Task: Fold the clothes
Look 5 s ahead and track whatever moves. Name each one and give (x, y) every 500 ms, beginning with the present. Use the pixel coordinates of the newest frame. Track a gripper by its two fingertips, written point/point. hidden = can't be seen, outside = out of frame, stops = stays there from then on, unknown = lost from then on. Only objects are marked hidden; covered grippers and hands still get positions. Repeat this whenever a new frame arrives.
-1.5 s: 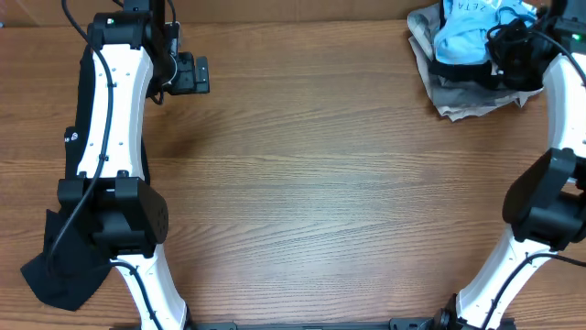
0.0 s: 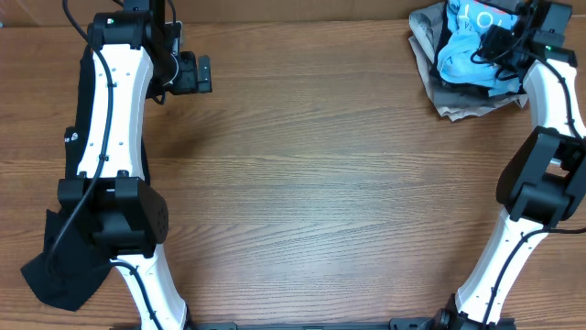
robot's left gripper: (164, 92)/(209, 86) (164, 92)/(209, 86) (164, 92)/(209, 86) (164, 92)/(209, 86) (164, 92)/(209, 86) (164, 92)/(209, 86) (164, 92)/(209, 86) (164, 92)/(209, 86) (164, 92)/(209, 86) (163, 88)/(209, 83) (129, 65)/(189, 61)
robot's right gripper: (479, 44)/(503, 52) outside outside (544, 92)/outside (475, 153)/(539, 153) (423, 177)/(474, 168) (414, 190)/(461, 183) stops

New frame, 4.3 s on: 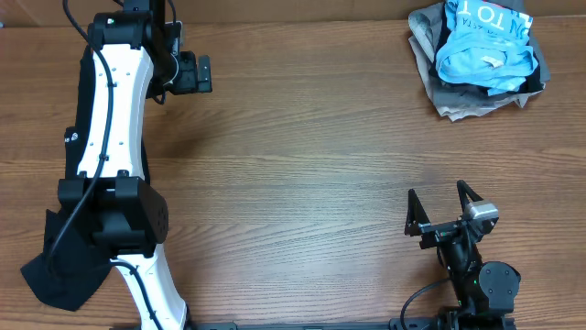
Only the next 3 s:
robot's left gripper: (164, 92)/(209, 86) (149, 66)/(204, 63) (128, 94)/(184, 90) (146, 157)/(199, 160) (157, 186)/(207, 190) (161, 192)/(209, 196) (161, 192)/(209, 196)

